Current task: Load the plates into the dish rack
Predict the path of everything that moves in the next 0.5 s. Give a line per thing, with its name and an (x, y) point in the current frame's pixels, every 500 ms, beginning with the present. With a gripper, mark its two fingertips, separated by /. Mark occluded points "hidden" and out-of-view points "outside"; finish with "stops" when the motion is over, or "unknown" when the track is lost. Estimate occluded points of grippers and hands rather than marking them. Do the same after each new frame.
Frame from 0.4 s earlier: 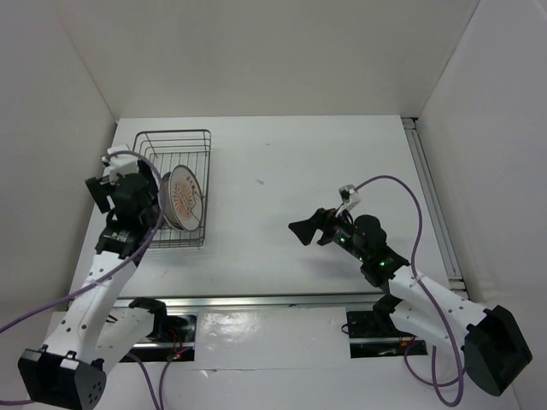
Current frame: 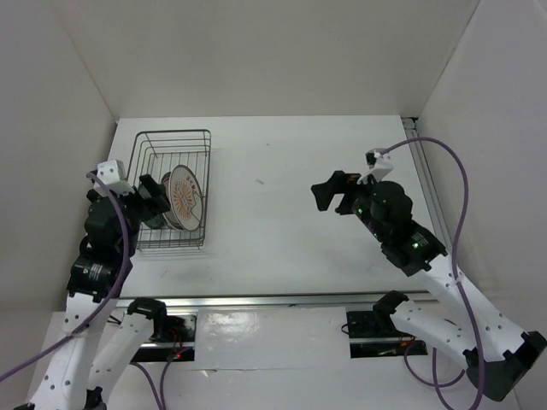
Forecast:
robot's left gripper: (129, 192)/(162, 184) (145, 207)/(176, 205)
robot's right gripper: (313, 186)/(341, 185) (354, 191)/(388, 194)

